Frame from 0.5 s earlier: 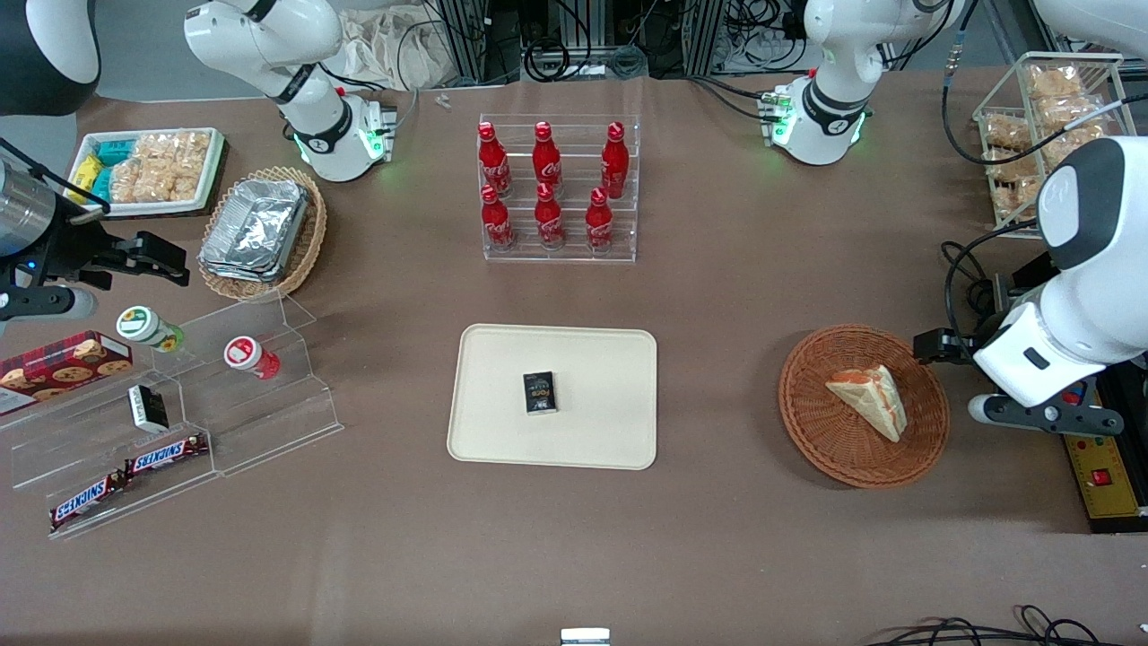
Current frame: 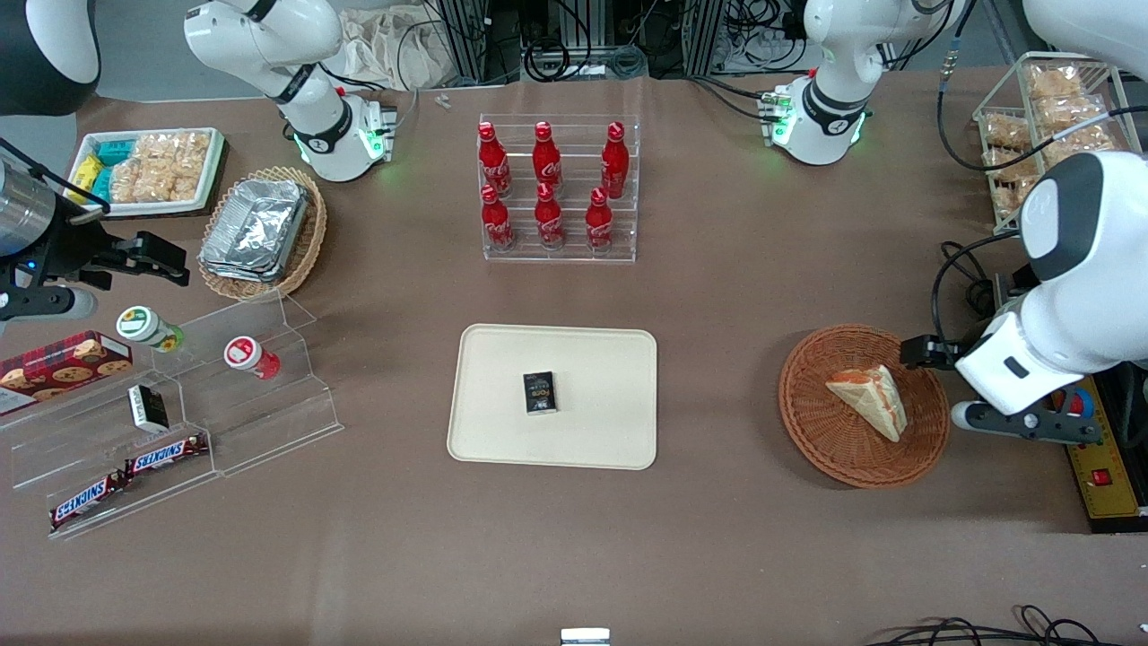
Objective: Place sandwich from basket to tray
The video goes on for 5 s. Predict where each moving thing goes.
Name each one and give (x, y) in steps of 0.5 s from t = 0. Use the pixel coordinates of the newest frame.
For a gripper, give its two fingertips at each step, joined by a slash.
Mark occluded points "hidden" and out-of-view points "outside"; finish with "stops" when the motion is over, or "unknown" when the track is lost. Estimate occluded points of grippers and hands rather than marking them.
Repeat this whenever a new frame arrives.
triangular sandwich: (870, 398) (870, 398) (870, 398) (870, 398) (867, 402) hidden hidden hidden hidden hidden (617, 389)
right gripper: (960, 416)/(951, 371) (921, 419)/(922, 382) (883, 422)/(893, 392) (871, 422)/(887, 393) (865, 420)/(883, 393) (798, 412)/(818, 394) (724, 404)/(746, 394) (649, 395)/(674, 395) (629, 394)/(655, 394) (610, 393)/(638, 393) (608, 393)/(648, 397)

